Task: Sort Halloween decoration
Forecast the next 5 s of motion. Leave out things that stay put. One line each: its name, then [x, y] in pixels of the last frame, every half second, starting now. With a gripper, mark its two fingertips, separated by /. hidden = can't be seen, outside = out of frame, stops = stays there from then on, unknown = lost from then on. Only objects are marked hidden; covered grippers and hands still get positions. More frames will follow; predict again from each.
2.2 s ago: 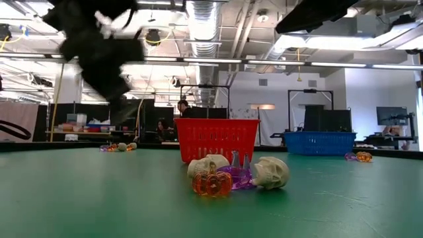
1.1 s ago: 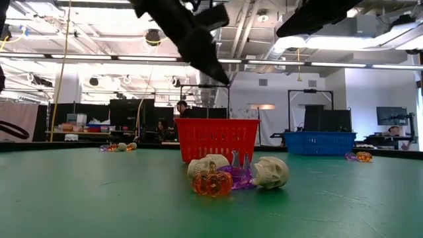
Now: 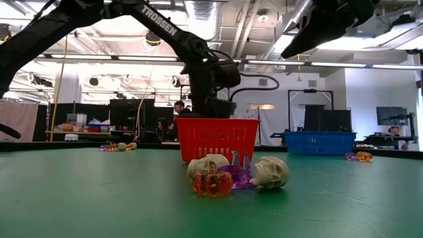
robot's left gripper: [211, 147]/[204, 150] [207, 149]/[200, 151] [207, 149]/[202, 150] [208, 149]/[203, 150] [206, 149]/[205, 149] [213, 84]/[211, 80] [232, 120]/[228, 121] [188, 104]/[180, 107] [86, 109]/[80, 111] [103, 133]/[109, 134] [111, 141]/[116, 142]
robot's right gripper: [284, 56]/[282, 57] [283, 56]/[282, 57] [281, 59]/[279, 60] [281, 59]/[279, 60] [281, 59]/[279, 60] [281, 59]/[280, 60] [279, 57]/[278, 58] [278, 56]/[277, 57] [268, 74]/[267, 74] [259, 69]/[259, 69] [263, 74]/[262, 74]

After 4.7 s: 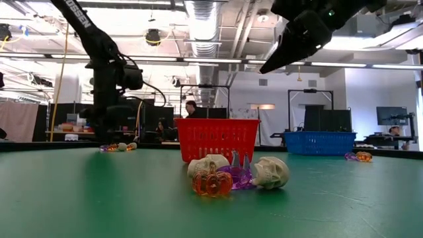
translucent purple witch hat: [108, 147] [108, 147] [108, 147] [108, 147] [137, 141] [209, 126] [282, 111] [301, 124] hidden hidden hidden
robot's left gripper: [104, 142]/[110, 142] [109, 141]/[115, 143] [109, 144]/[113, 144] [111, 144]/[113, 144] [116, 143]/[116, 143] [182, 118]/[182, 118] [279, 111]/[279, 111] [298, 120]/[298, 120] [275, 105]/[279, 106] [216, 67]/[218, 65] [220, 29]/[214, 21]
robot's right gripper: [261, 72]/[261, 72] [263, 74]/[262, 74] [263, 74]/[262, 74] [263, 74]/[262, 74] [263, 74]/[263, 74] [266, 78]/[266, 78] [270, 59]/[271, 59] [309, 47]/[311, 47] [310, 48]/[312, 48] [306, 51]/[308, 51] [304, 38]/[305, 40]

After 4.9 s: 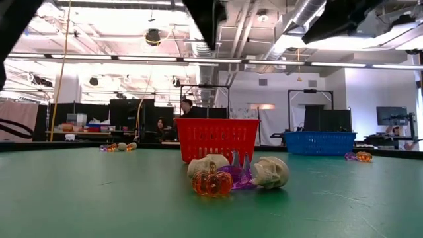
small white skull: [202, 171] [202, 171] [185, 167] hidden hidden hidden hidden hidden hidden hidden hidden
small white skull: [216, 165] [216, 165] [204, 151] hidden hidden hidden hidden hidden hidden hidden hidden
translucent purple witch hat: [236, 166] [236, 166] [236, 166] [236, 166] [236, 166] [236, 166] [236, 166] [236, 166] [236, 166] [237, 166] [240, 152]
robot's left gripper: [212, 49]/[209, 44] [271, 96]/[262, 98] [238, 159]/[226, 164] [245, 157]/[235, 161] [240, 160]/[230, 164] [241, 160]/[230, 163] [243, 159]/[233, 163] [236, 171]/[225, 177] [242, 169]/[231, 174] [241, 169]/[231, 174] [236, 172]/[235, 172]
robot's right gripper: [302, 41]/[304, 43] [310, 28]/[310, 31] [310, 28]/[310, 30] [306, 32]/[306, 34] stops

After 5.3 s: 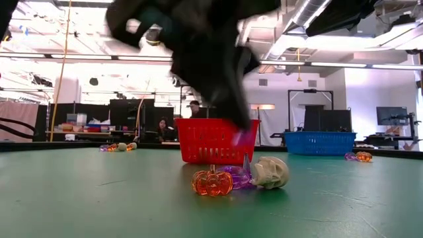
translucent purple witch hat: [243, 134] [275, 123] [307, 112] hidden hidden hidden hidden hidden hidden hidden hidden
robot's left gripper: [246, 133]/[245, 133] [303, 80]/[303, 80] [305, 109]/[305, 109] [300, 113]/[304, 111] [223, 67]/[225, 67] [176, 38]/[174, 34] outside outside outside outside outside
robot's right gripper: [307, 33]/[307, 35] [316, 11]/[316, 14] [322, 2]/[321, 5] [322, 2]/[322, 4] [328, 0]/[327, 5] [328, 0]/[326, 6] [313, 10]/[312, 15] [299, 20]/[299, 23] stops

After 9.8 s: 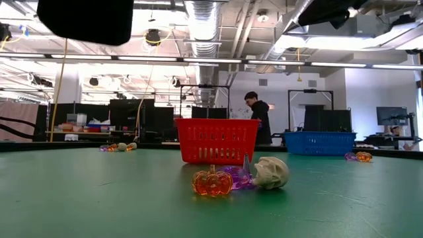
robot's left gripper: outside outside outside outside outside outside [12, 115]/outside [237, 96]/[231, 95] [237, 91]/[226, 84] [207, 49]/[175, 39] [280, 116]/[259, 125]
robot's right gripper: [300, 20]/[299, 24] [302, 18]/[301, 22] [302, 18]/[301, 22] [302, 18]/[301, 22] [302, 18]/[301, 22] [302, 18]/[301, 22] [304, 16]/[302, 21] [304, 17]/[302, 21] [307, 23]/[306, 27] [303, 16]/[302, 20] [301, 13]/[300, 18]

